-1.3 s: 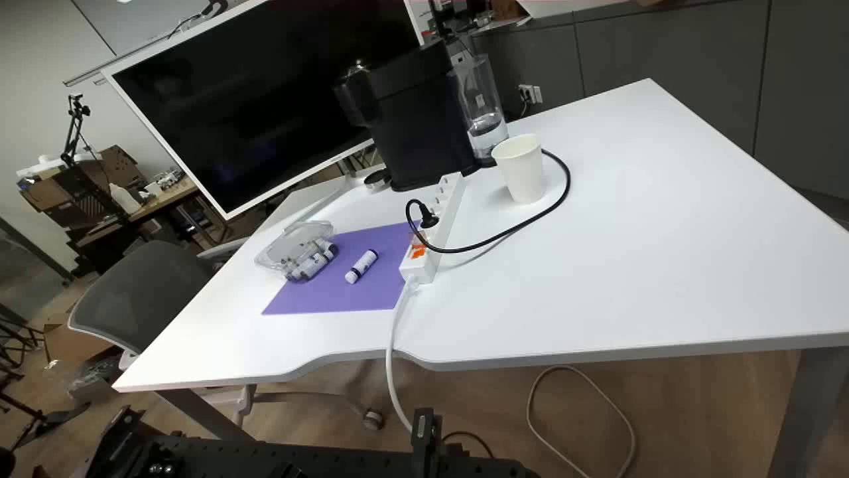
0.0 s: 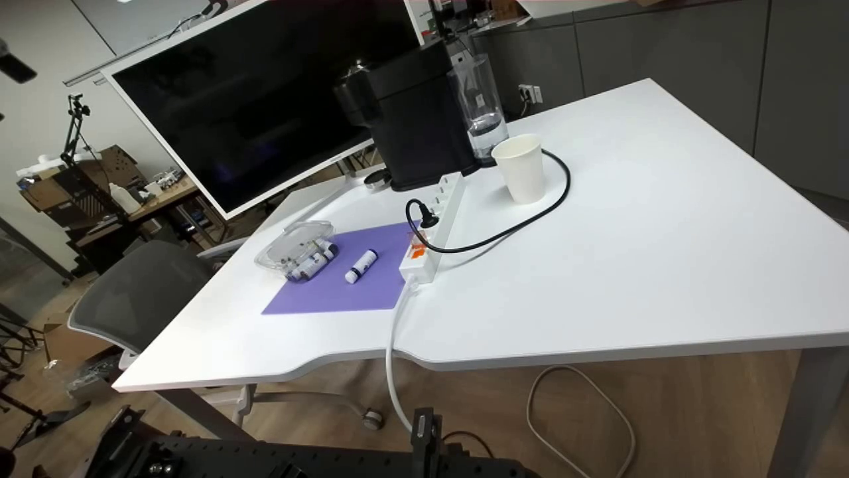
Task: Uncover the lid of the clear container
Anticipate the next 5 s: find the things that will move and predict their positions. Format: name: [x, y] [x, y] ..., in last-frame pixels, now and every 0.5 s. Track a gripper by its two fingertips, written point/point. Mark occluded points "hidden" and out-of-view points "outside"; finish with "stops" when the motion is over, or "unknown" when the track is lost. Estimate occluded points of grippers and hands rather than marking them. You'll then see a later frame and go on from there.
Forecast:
gripper: [27, 81]/outside [159, 100]/[129, 145] [208, 137]/[179, 184] [219, 129]/[196, 179] [261, 165]/[243, 213] [281, 208]/[262, 253] [283, 217]/[263, 262] [300, 221]/[284, 265] [307, 229]/[293, 272] stops

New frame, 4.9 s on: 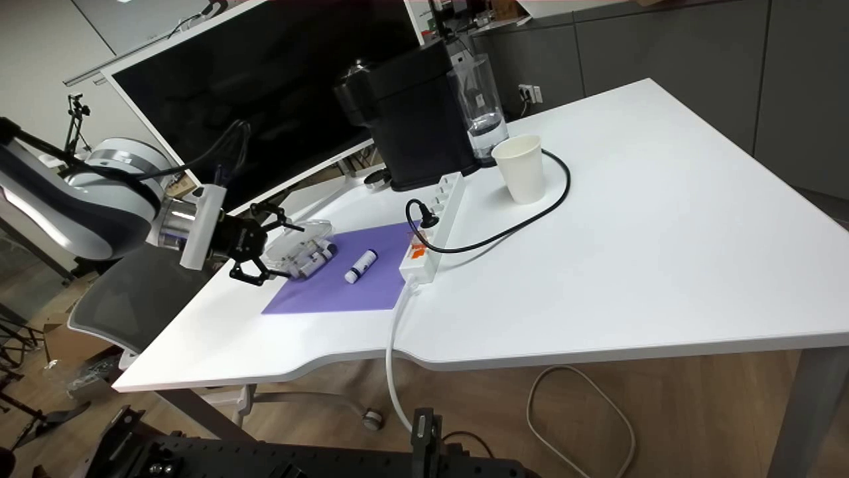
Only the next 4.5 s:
clear plastic container lid: [293, 243] [293, 240] [291, 236] [291, 229] [291, 222] [298, 217] [321, 215] [344, 213] [354, 212] [354, 212]
gripper: [303, 233]/[291, 274] [295, 223]/[284, 265] [291, 216]/[281, 258] [288, 219]/[271, 257] [287, 206]/[269, 240] [290, 177]/[275, 213] [302, 135]/[289, 172] [300, 96]/[286, 135] [273, 122]/[248, 155] [226, 143]/[192, 176]

